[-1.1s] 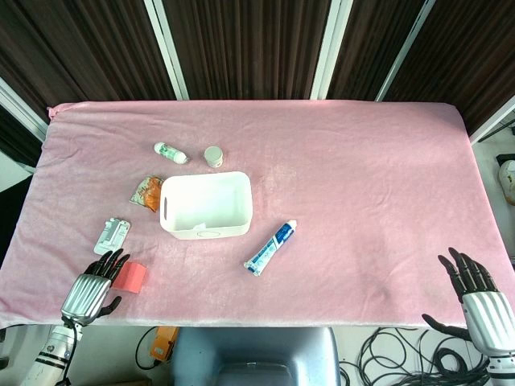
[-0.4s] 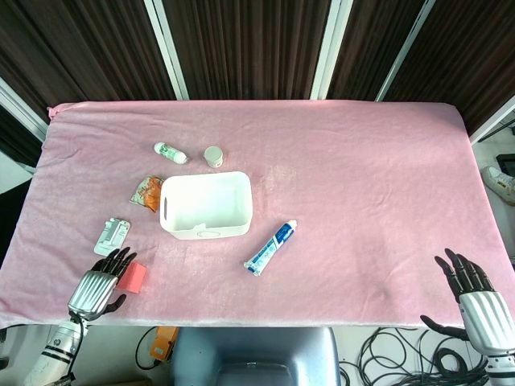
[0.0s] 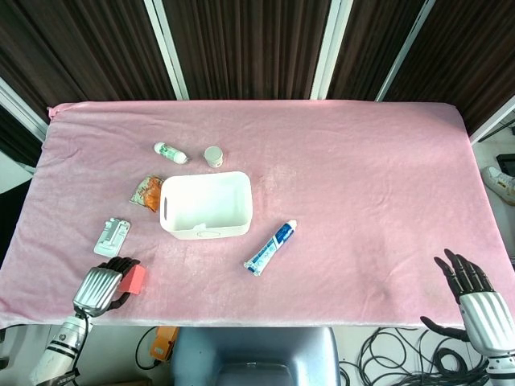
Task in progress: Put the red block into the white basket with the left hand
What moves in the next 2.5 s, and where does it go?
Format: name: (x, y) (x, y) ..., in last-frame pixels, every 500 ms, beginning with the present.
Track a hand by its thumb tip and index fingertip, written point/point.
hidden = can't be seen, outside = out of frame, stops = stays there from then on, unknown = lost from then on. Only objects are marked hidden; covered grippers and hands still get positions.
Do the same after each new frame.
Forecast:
red block: (130, 277) (129, 251) (168, 214) (188, 198) (201, 204) (204, 202)
left hand: (129, 293)/(139, 262) (129, 267)/(137, 233) (168, 228)/(175, 194) (191, 214)/(193, 170) (172, 228)/(174, 185) (125, 263)/(126, 220)

